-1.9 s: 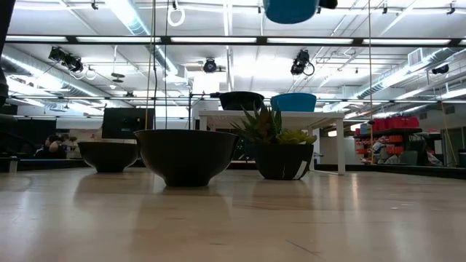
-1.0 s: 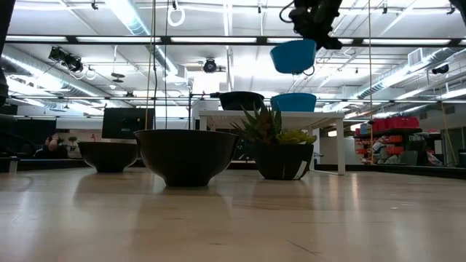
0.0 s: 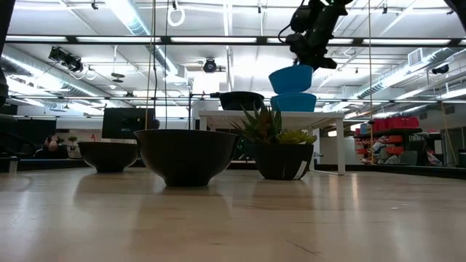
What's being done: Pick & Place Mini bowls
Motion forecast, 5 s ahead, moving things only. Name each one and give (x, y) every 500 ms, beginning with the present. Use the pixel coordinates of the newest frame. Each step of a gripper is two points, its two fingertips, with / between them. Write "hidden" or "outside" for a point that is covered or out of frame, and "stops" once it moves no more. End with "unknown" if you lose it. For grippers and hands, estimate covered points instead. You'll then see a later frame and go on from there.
blue bowl: (291, 79) (292, 90) (290, 100) stops
robot's left gripper: outside outside outside outside outside outside outside outside outside (227, 10)/outside (183, 38)/(202, 26)
robot's right gripper: (300, 81)/(300, 81) (301, 92)/(301, 92) (298, 100)/(298, 101) (293, 75)/(299, 80) (322, 38)/(327, 46) (352, 67)/(357, 77) (366, 77)/(373, 86) (365, 98)/(373, 106) (362, 99)/(369, 103) (361, 101)/(369, 108) (361, 101)/(369, 108)

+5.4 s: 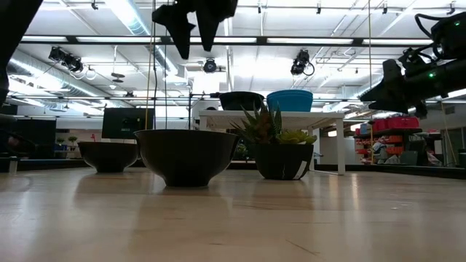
black bowl: (187, 158) (187, 158) (187, 158) (187, 158) (187, 158) (192, 157) (198, 76) (177, 12) (186, 11) (205, 23) (221, 39)
robot's left gripper: (184, 58)/(204, 49) (166, 84)/(188, 83) (153, 121)/(178, 121) (149, 154)/(175, 156) (151, 156)/(166, 157) (158, 149)/(160, 149) (171, 90)/(171, 90) (163, 29)/(164, 28) (152, 24)/(152, 23) (176, 26)/(176, 25) (203, 52)/(204, 52)

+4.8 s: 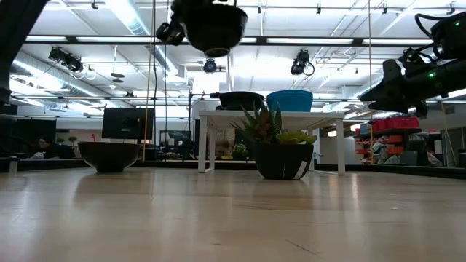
black bowl: (216, 31) (228, 52) (235, 70) (239, 86) (240, 95) (239, 98) stops
robot's left gripper: (195, 44)/(196, 44) (209, 60)/(210, 60) (217, 74)/(217, 73) (224, 92)/(224, 91) (219, 97)/(225, 95) (221, 93)/(227, 90) (216, 91)/(221, 88) (224, 83)/(228, 80) (223, 91)/(227, 89) (226, 84)/(230, 81) (205, 68)/(212, 64)

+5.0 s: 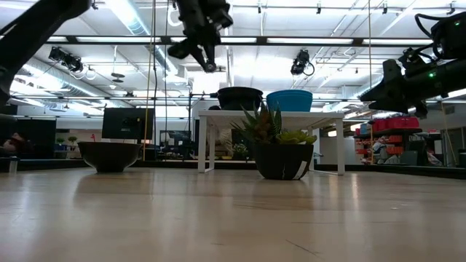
black bowl: (109, 156) (109, 156) (109, 156) (109, 156) (109, 156) (109, 156) (109, 156) (109, 156) (106, 155) (105, 132) (106, 97)
robot's left gripper: (205, 68)/(212, 64) (191, 56)/(202, 46) (149, 67)/(158, 57) (124, 71)/(132, 63) (137, 79)/(145, 72) (117, 112)/(126, 108) (114, 139)/(123, 136) (106, 151)/(110, 151) (107, 150)/(107, 150) (110, 121)/(110, 121) (112, 80)/(112, 80)

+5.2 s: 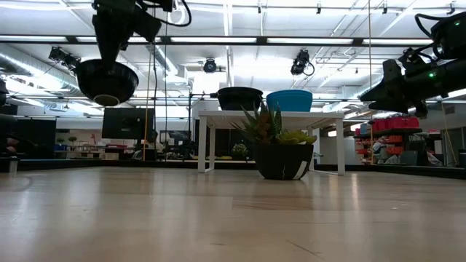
black bowl: (106, 82) (125, 68) (141, 57) (150, 62) (176, 68) (211, 66) (234, 70) (242, 78) (241, 89) (241, 93) (241, 93)
robot's left gripper: (109, 70)/(109, 70) (130, 54)/(130, 54) (138, 48)/(138, 48) (143, 55)/(142, 55) (166, 63)/(166, 63) (199, 58)/(199, 58) (222, 64)/(222, 64) (229, 79)/(228, 79) (230, 87)/(229, 87) (228, 86)/(224, 88) (227, 78)/(223, 79)

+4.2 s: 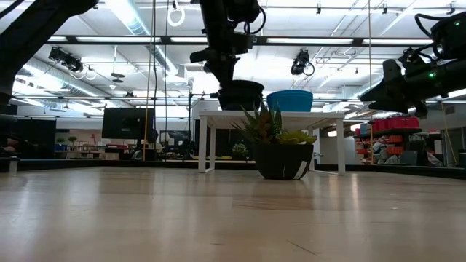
robot's left gripper: (229, 86)/(226, 88) (227, 84)/(223, 86) (226, 73)/(221, 75) (228, 68)/(226, 64) (237, 50)/(243, 40) (195, 45)/(200, 34) (151, 40)/(149, 23) (129, 37)/(120, 21) (130, 51)/(122, 39) (133, 72)/(125, 63) (132, 74)/(122, 62)

